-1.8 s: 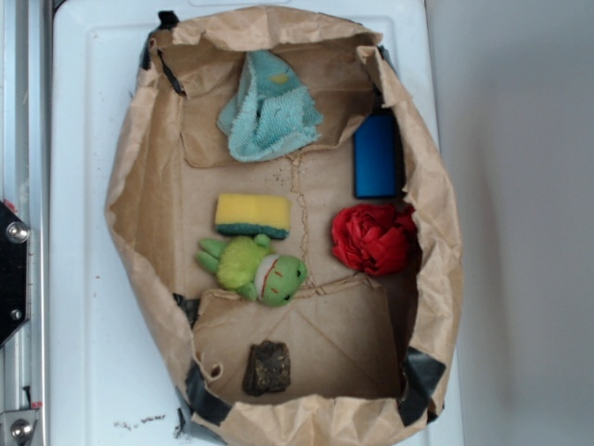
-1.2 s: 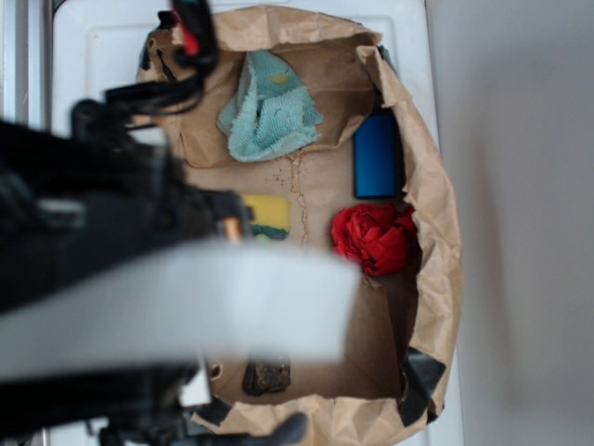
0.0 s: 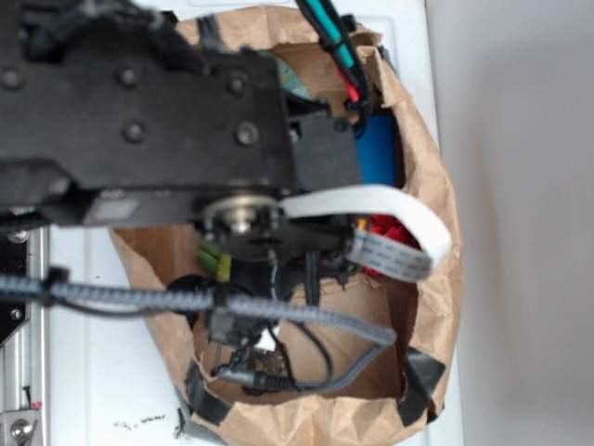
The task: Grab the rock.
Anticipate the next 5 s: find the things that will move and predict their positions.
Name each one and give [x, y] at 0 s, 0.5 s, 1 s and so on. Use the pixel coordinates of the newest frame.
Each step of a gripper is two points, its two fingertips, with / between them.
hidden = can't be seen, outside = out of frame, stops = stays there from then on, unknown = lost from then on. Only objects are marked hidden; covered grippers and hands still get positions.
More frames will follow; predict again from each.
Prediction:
black robot gripper: [237, 218]/[232, 293] [260, 242]/[235, 310] [292, 239]/[255, 302] [307, 209]/[269, 269] [260, 218]/[225, 279] [245, 256]/[215, 316] [234, 281]/[209, 342] [232, 283]/[209, 346] [242, 297]/[223, 359] [261, 318]/[247, 379] [268, 328]/[258, 388]

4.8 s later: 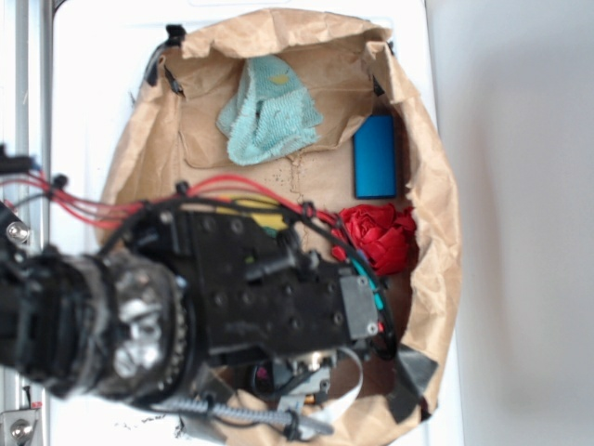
black robot gripper: [269, 325]/[258, 386] [265, 333]/[258, 393] [262, 336]/[257, 394] [264, 340]/[259, 391] [266, 346]/[260, 388] [269, 347]/[260, 388] [269, 348]/[258, 387] [262, 327]/[247, 366] [255, 307]/[237, 344] [240, 269]/[231, 309] [258, 225]/[257, 268]

